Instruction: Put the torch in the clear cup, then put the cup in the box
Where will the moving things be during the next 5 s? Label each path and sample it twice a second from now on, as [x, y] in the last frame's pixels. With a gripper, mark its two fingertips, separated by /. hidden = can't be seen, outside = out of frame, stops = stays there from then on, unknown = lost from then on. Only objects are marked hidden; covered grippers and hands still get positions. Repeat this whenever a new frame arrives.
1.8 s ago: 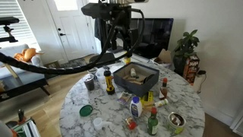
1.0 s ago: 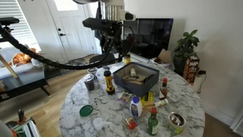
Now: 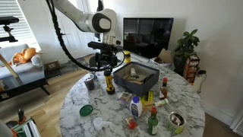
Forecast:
yellow and black torch: [109, 82] [109, 82] [109, 82] [109, 82] [109, 82] [108, 79] [103, 70] [96, 57] [98, 61] [101, 65] [102, 68]
gripper: [111, 72]/[100, 69] [115, 70]/[104, 68] [114, 73]/[103, 71] [114, 75]/[103, 73] [112, 77]/[105, 76] [111, 74]/[104, 73] [105, 61]/[98, 61] [98, 49]/[91, 50] [102, 53]/[95, 53] [106, 56]/[100, 57] [104, 63]/[97, 63]

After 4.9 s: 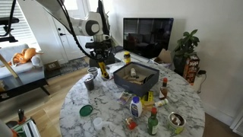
yellow and black torch: [103, 68] [100, 68] [98, 69] [97, 71] [97, 73] [97, 74] [101, 76] [106, 79] [110, 81] stops
clear plastic cup: [104, 75] [101, 76] [99, 78] [98, 78] [97, 77] [97, 78] [102, 80] [107, 83] [112, 85] stops
gripper: [105, 63]/[98, 63] [101, 63]/[95, 62] [100, 64]/[94, 63] [100, 67]/[93, 66] [101, 68]/[94, 67] [99, 68]/[93, 68] [107, 72]/[100, 72] [112, 75]/[105, 76] [115, 69]/[104, 71] [120, 65]/[109, 65] [126, 76]/[114, 74]

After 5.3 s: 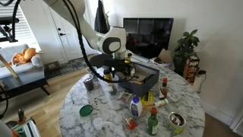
yellow and black torch: [110, 82] [110, 82] [110, 82] [108, 78] [107, 68] [111, 53] [123, 58] [125, 66] [124, 72] stops
clear plastic cup: [112, 85] [112, 85] [112, 85] [109, 82] [107, 72] [111, 58] [124, 62] [126, 70] [125, 76] stops
gripper: [126, 80]/[114, 78] [124, 85]/[116, 83] [119, 85]/[117, 84] [117, 81]/[117, 81] [112, 70]/[111, 69] [118, 55]/[118, 55] [130, 61]/[130, 61] [132, 69]/[132, 69] [130, 76]/[130, 76] [131, 77]/[129, 75] [137, 72]/[130, 67]

